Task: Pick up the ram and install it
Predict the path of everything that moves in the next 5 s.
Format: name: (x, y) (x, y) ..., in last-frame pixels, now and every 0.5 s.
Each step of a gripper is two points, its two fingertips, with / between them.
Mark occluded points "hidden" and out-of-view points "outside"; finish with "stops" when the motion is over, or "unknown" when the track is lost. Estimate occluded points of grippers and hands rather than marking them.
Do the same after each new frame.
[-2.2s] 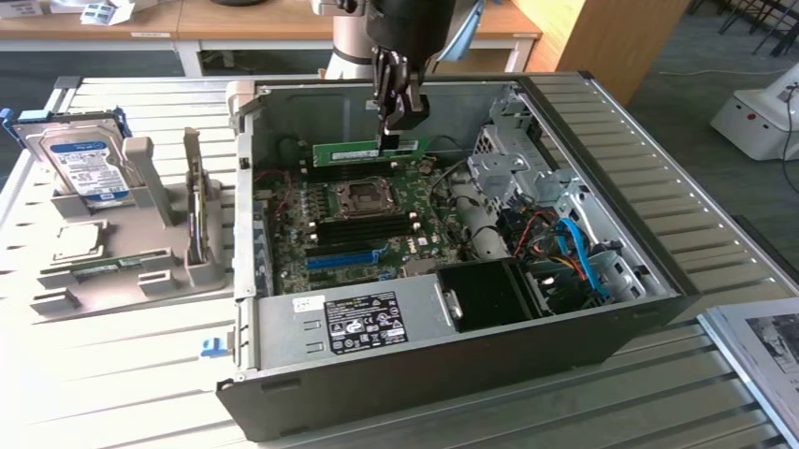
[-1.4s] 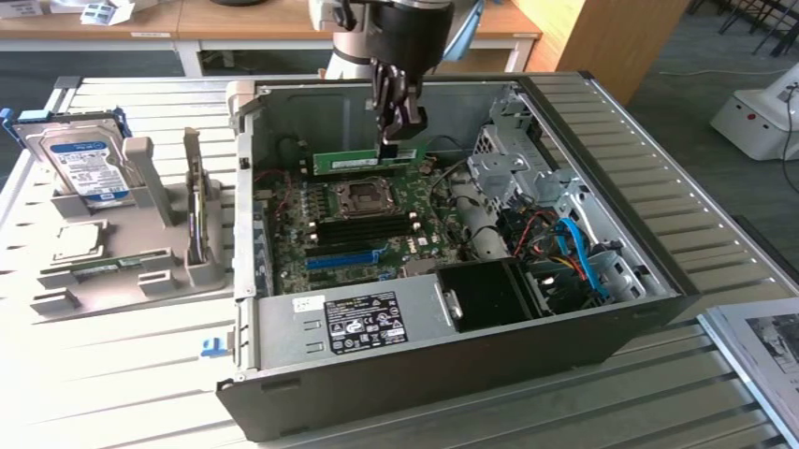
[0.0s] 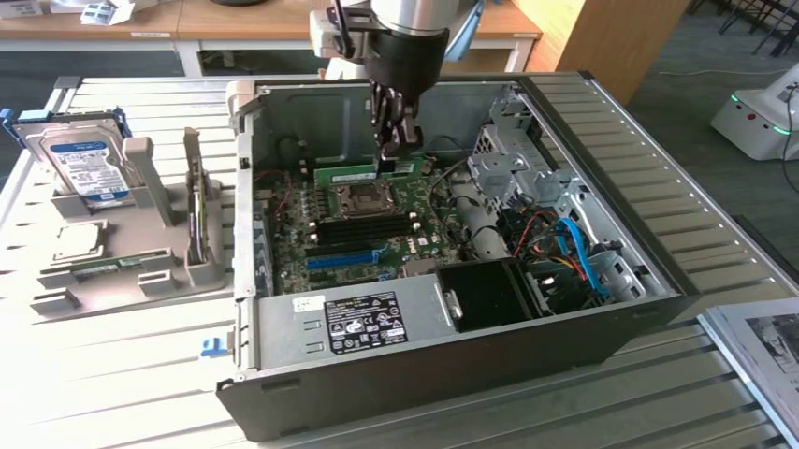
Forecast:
green RAM stick: (367, 175) (367, 178) (367, 181) (367, 184) (367, 187) (366, 190) (366, 193) (366, 197) (366, 201) (366, 205) (366, 207)
black robot gripper: (386, 172)/(385, 168) (385, 176)/(385, 172) (385, 179)/(384, 175) (385, 181)/(383, 177) (385, 183)/(383, 180) (383, 187)/(383, 183) (383, 191)/(382, 187) (383, 194)/(382, 190) (382, 197)/(382, 194) (382, 201)/(381, 197) (382, 205)/(381, 201)

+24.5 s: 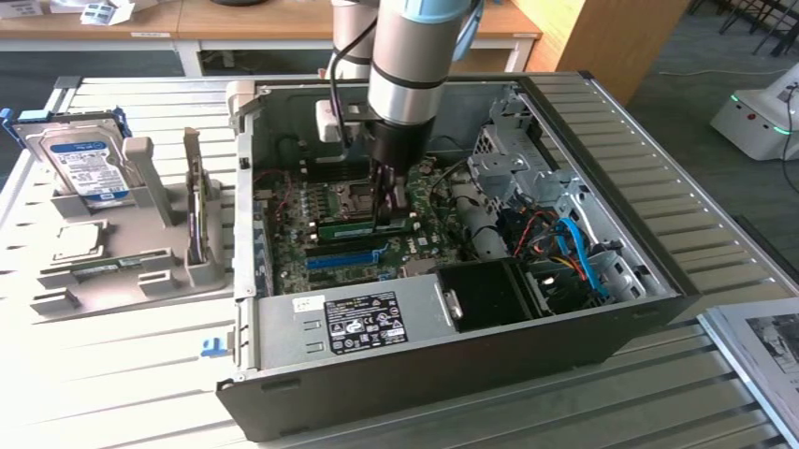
black robot gripper: (382, 226)/(381, 217) (383, 221)/(381, 212) (383, 216)/(381, 207) (384, 210)/(382, 202) (385, 205)/(382, 196) (386, 199)/(383, 191) (386, 193)/(384, 185) (387, 187)/(385, 178) (387, 181)/(385, 172) (388, 175)/(385, 167) (388, 172)/(386, 163)

